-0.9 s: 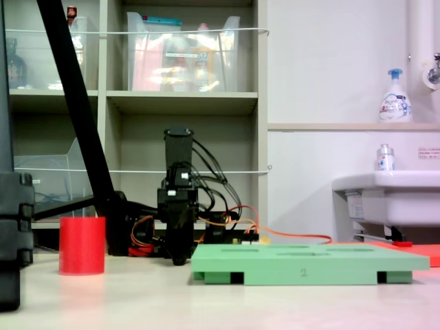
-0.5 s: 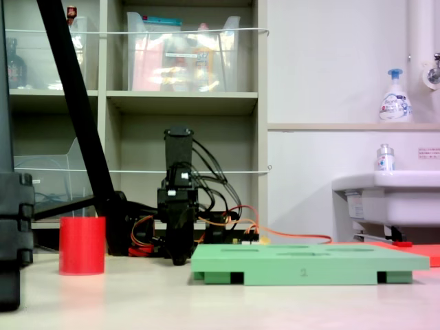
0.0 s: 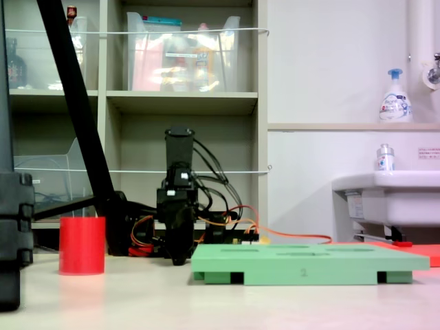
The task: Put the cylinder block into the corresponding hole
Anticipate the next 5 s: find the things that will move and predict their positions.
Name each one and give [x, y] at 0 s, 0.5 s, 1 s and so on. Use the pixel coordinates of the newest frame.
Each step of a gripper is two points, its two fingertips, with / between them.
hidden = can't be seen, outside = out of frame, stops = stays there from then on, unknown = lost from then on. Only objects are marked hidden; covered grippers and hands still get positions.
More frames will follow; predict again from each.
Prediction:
red cylinder block: [82, 245] [82, 245] [82, 245] [82, 245] [82, 245] [81, 245] [82, 246] [116, 201] [193, 179] [283, 192] [323, 202]
black robot gripper: [181, 263]/[176, 263] [147, 235]/[143, 234] [118, 211]/[112, 210] [107, 206]/[94, 206] [107, 231]/[88, 229] [95, 238]/[77, 235] [92, 239]/[74, 235] [133, 193]/[95, 193] [215, 172]/[169, 174] [307, 186]/[268, 187] [346, 197]/[313, 196]

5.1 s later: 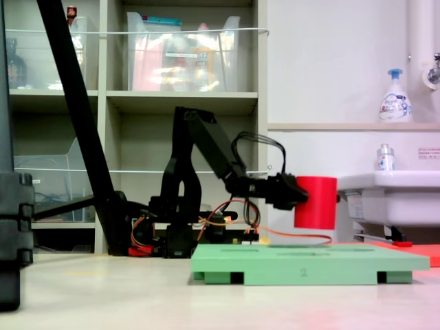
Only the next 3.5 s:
red cylinder block: [316, 203] [298, 216] [290, 224] [291, 236] [288, 241] stops
black robot gripper: [338, 198]/[305, 197] [321, 212]/[288, 210] [314, 221]/[280, 219] [314, 233]/[280, 233] [301, 221]/[283, 223] [255, 177]/[249, 178] [179, 214]/[174, 214] [181, 263]/[176, 263]

